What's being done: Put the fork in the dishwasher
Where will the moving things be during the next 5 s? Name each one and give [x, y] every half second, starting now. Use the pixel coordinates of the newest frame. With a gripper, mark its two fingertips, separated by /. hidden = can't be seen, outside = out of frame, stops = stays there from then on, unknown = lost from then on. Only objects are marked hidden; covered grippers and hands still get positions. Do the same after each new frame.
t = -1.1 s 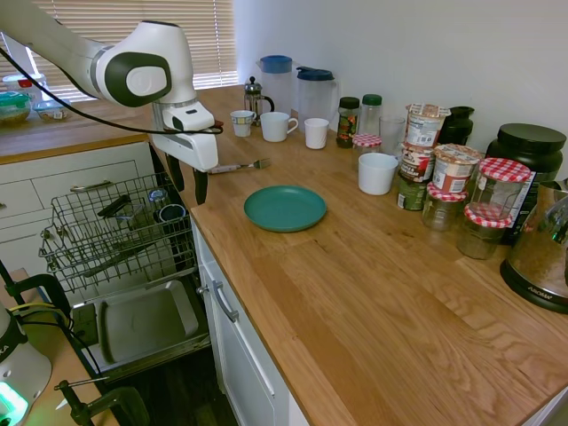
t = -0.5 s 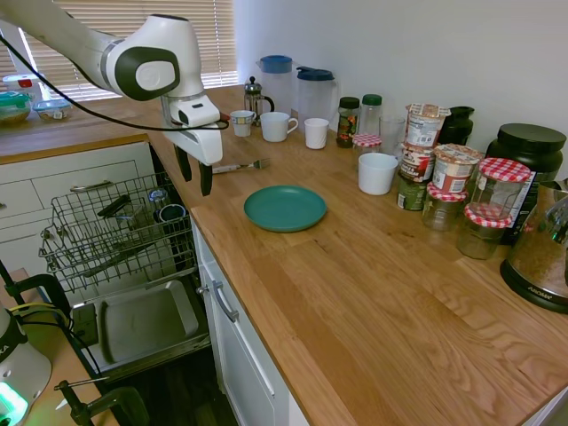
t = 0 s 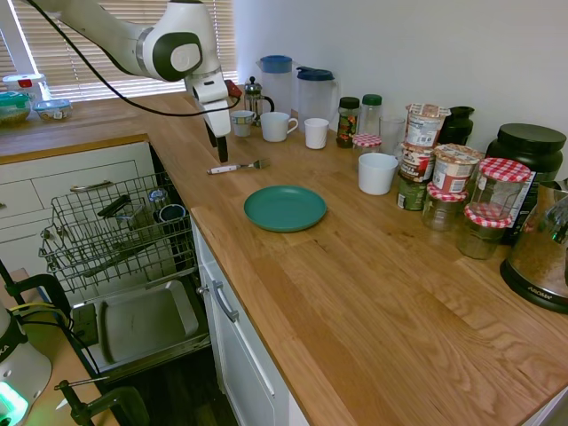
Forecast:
fork with white handle: [238, 167] [238, 167] [238, 167] [238, 167] [238, 167] [237, 167] [226, 167] [175, 157] [138, 167] [123, 178] [93, 207]
gripper: [226, 160]/[218, 146] [241, 161]/[241, 148] [244, 172]/[245, 160] [244, 172]/[244, 160] [244, 171]/[243, 162] [247, 169]/[246, 166] [241, 165]/[241, 165] [193, 153]/[193, 153] [156, 163]/[156, 163] [140, 174]/[140, 174] [104, 205]/[104, 205]

